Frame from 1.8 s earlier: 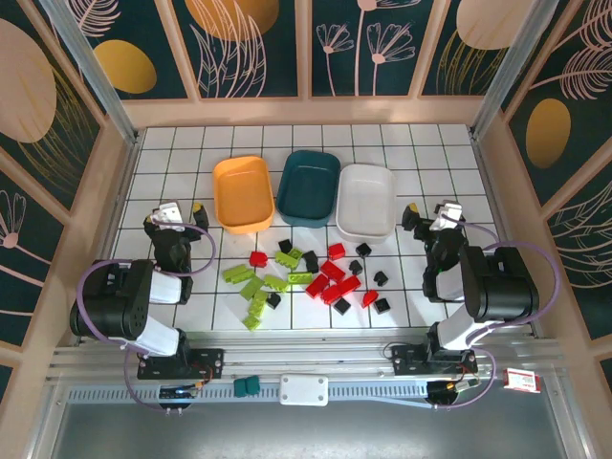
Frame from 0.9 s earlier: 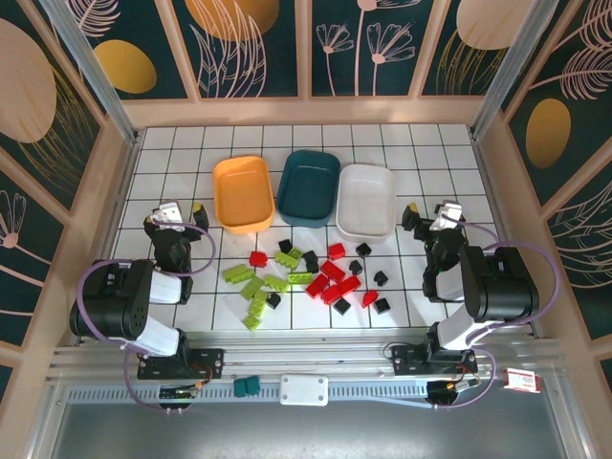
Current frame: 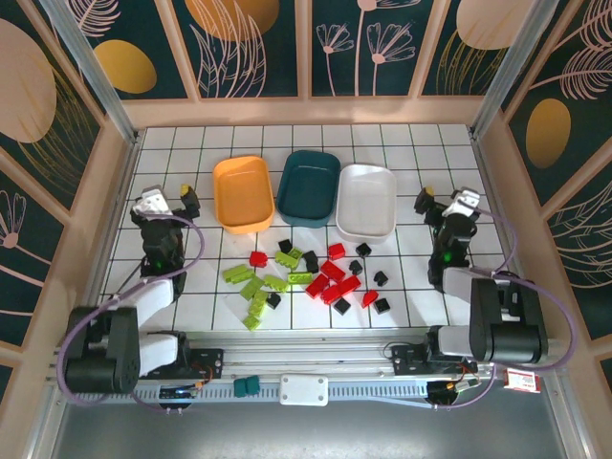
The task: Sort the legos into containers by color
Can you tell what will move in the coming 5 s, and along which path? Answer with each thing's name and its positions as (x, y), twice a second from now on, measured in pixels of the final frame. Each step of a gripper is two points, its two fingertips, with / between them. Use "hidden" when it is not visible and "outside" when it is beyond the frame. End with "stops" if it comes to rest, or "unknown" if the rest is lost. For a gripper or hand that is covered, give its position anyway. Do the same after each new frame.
black lego brick: (381, 278) (381, 278) (381, 278) (381, 278) (380, 278) (376, 264) (363, 210) (355, 203) stops
robot's left gripper: (146, 197)/(181, 186) (130, 214)/(142, 186) (179, 210)/(192, 191) (198, 228)/(216, 210) (204, 234)/(222, 216) (209, 233)/(229, 216) (208, 236)/(229, 220) (220, 253)/(238, 243) (240, 250)/(266, 248) (244, 252)/(266, 251) (247, 254)/(260, 254)
robot's right gripper: (431, 190)/(463, 201) (434, 198)/(450, 219) (380, 225)/(400, 237) (373, 262)/(391, 269) (376, 275)/(387, 278) (373, 259)/(378, 261) (362, 200)/(368, 201) (354, 196)/(369, 201) (359, 207)/(375, 212) (364, 205)/(380, 211) (366, 206)/(382, 211)

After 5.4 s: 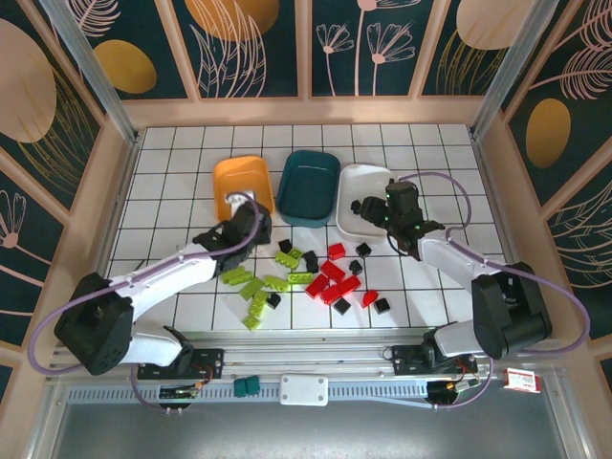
robot's left gripper: (248, 222)/(261, 221) (228, 185)/(239, 181) (229, 179)/(252, 171) (227, 196)/(258, 186) (177, 204)/(210, 188) (166, 210)/(199, 192) (161, 209)/(195, 191) (160, 210)/(194, 191) (167, 210)/(201, 193) (168, 211)/(202, 194) (172, 215)/(206, 198)
robot's right gripper: (367, 205)/(384, 210) (371, 216)/(387, 221) (354, 233)/(372, 236) (308, 272)/(324, 266) (245, 281)/(267, 264) (218, 274)/(243, 253) (222, 281)/(244, 262) (233, 275)/(249, 262) (242, 259)/(266, 244) (254, 264)/(268, 254) (268, 281)/(279, 272)

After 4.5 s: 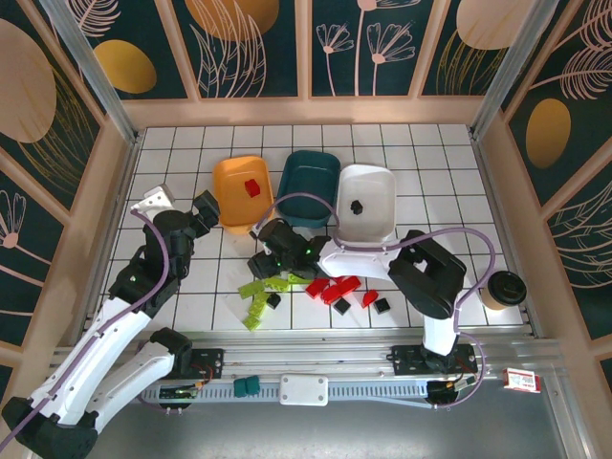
green lego brick: (275, 283) hidden hidden hidden hidden (293, 237) (310, 208) (300, 207) stops
robot's left gripper: (168, 211)/(202, 194) (173, 215)/(206, 198) (175, 216)/(208, 199) (176, 216)/(210, 199) (178, 216)/(211, 199) (184, 217)/(216, 202) (195, 228)/(227, 214) (191, 226)/(222, 211) (183, 227)/(215, 211) stops
robot's right gripper: (255, 264)/(269, 254) (268, 281)/(279, 272) (271, 284)/(281, 275) (270, 288)/(279, 279) (275, 281)/(279, 277) (304, 212)/(308, 211) (301, 196)/(320, 193) (249, 247)/(271, 232) (249, 274)/(268, 256) (256, 285)/(275, 269) (270, 267)/(281, 260)

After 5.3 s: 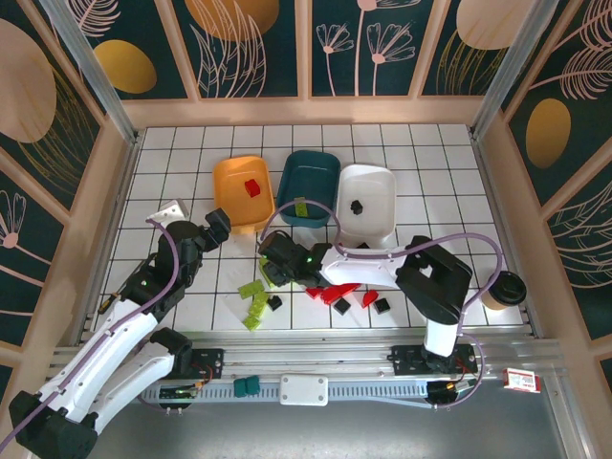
green lego brick: (265, 267) (259, 276) (256, 277) (256, 277) (256, 277) (256, 277) (256, 277) (256, 277) (256, 277) (270, 248) (286, 212)
green lego brick: (270, 274) hidden hidden (271, 262) (275, 259) (298, 231) (321, 204) (325, 199) (325, 199) hidden hidden
small green lego brick: hidden (295, 253) (296, 251) (298, 243) stops
robot's left gripper: (185, 227)/(217, 212) (185, 227)/(217, 212) (185, 227)/(217, 212) (185, 227)/(217, 213) (186, 228)/(218, 213) (195, 227)/(226, 213) (211, 242)/(241, 231) (190, 235)/(219, 219) (191, 237)/(220, 222) (190, 238)/(219, 223) (194, 240)/(223, 226)
robot's right gripper: (272, 269)/(282, 261) (264, 271)/(277, 260) (267, 274)/(278, 264) (267, 272)/(281, 262) (269, 268)/(276, 262) (298, 194)/(307, 192) (289, 201)/(310, 195) (249, 273)/(270, 261) (249, 272)/(269, 264) (257, 268)/(265, 265) (267, 217)/(275, 215)

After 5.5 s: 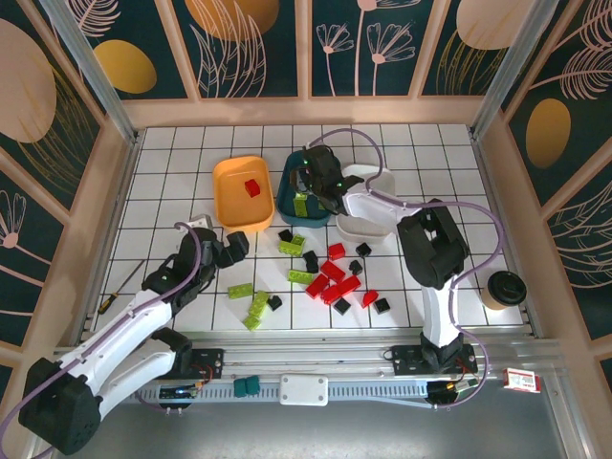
small green lego brick: (251, 322) hidden hidden hidden hidden hidden hidden hidden (313, 199) stops
robot's left gripper: (209, 248)/(239, 237) (247, 279)/(272, 279) (240, 318)/(263, 320) (241, 322)/(259, 325) (254, 316)/(266, 318) (272, 236)/(283, 236) (303, 185)/(313, 185) (295, 186)/(318, 186) (265, 262)/(286, 265) (267, 298)/(281, 302) (269, 301)/(279, 304)
robot's right gripper: (297, 176)/(310, 175) (305, 197)/(325, 196) (311, 204)/(332, 204) (317, 198)/(338, 199) (323, 199)/(344, 200) (336, 208)/(356, 211) (341, 219)/(362, 222) (343, 224)/(364, 227) stops

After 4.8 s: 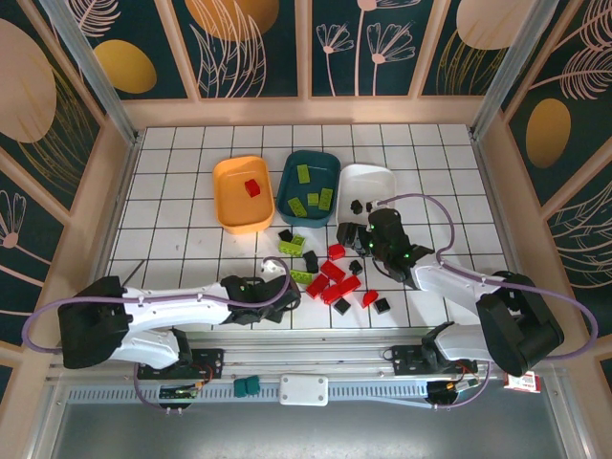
green lego brick: hidden hidden (261, 300) (261, 300) (261, 300) (261, 300) hidden hidden (269, 278) (290, 224) (298, 192)
robot's left gripper: (267, 297)/(279, 301) (273, 301)/(279, 303) (294, 250)/(300, 252) (346, 198)/(351, 199) (358, 174)/(376, 177) (308, 168)/(342, 171) (197, 201)/(234, 193) (192, 215)/(230, 205) (198, 234)/(235, 225) (205, 261)/(239, 252) (219, 274)/(251, 267)
robot's right gripper: (342, 229)/(363, 231) (342, 229)/(363, 231) (346, 226)/(367, 229) (360, 227)/(381, 231) (362, 229)/(383, 234) (312, 273)/(330, 267) (255, 306)/(275, 283) (252, 311)/(268, 286) (267, 305)/(278, 287) (289, 205)/(307, 198) (293, 191)/(321, 187)

